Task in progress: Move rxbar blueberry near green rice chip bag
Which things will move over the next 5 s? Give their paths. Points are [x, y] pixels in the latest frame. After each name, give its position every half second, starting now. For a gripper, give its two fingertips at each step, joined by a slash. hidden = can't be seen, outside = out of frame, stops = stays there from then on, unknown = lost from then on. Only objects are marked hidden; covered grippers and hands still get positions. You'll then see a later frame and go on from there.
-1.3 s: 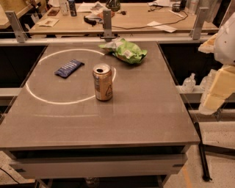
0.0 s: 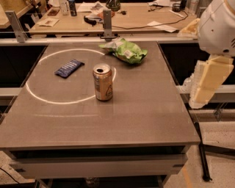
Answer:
robot gripper with yellow fingers: [195, 106]/[179, 35] [183, 94]/[159, 15] [168, 77]/[137, 0] [163, 74]/[132, 0] [159, 66]/[127, 0] [154, 58]/[122, 0] [126, 31]/[95, 0] [98, 11]/[67, 0] [78, 7]/[44, 0] [83, 21]/[42, 0] [93, 33]/[47, 2]

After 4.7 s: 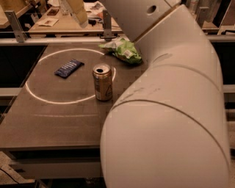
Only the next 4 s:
robot gripper with yellow fingers: [84, 26]/[41, 0] [97, 37]/[50, 3] [101, 45]/[55, 7] [99, 51]/[56, 13] [93, 56]/[55, 19] [88, 61]/[54, 25] [85, 65]/[53, 33] [85, 68]/[52, 41] [84, 71]/[51, 48]

